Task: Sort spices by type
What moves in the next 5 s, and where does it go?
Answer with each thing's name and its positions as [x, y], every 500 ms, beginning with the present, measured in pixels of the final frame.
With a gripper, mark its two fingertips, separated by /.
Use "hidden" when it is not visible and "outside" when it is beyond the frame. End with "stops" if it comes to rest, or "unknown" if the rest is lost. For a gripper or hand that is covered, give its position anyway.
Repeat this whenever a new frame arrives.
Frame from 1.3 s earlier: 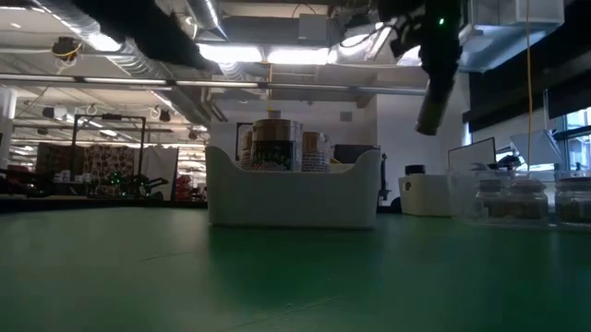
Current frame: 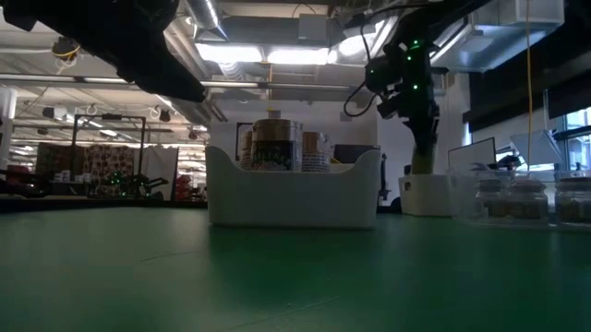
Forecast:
black-lidded jar of green spice: [423, 165] [419, 175] [415, 185] stops
robot's left gripper: [204, 99]/[205, 92] [204, 99]/[205, 92] [204, 99]/[204, 92] [204, 100]/[205, 92] [204, 99]/[203, 96] [199, 98]/[199, 98] [183, 83]/[183, 83] [174, 95]/[174, 95] [166, 91]/[166, 91] [155, 84]/[155, 84] [162, 91]/[162, 90]
robot's right gripper: [425, 153]/[428, 151] [420, 169]/[424, 167] [413, 176]/[420, 173] [421, 140]/[429, 139] [420, 101]/[424, 103] [427, 69]/[426, 71] [433, 83]/[433, 84] [438, 91]/[438, 91] [460, 93]/[459, 93] stops

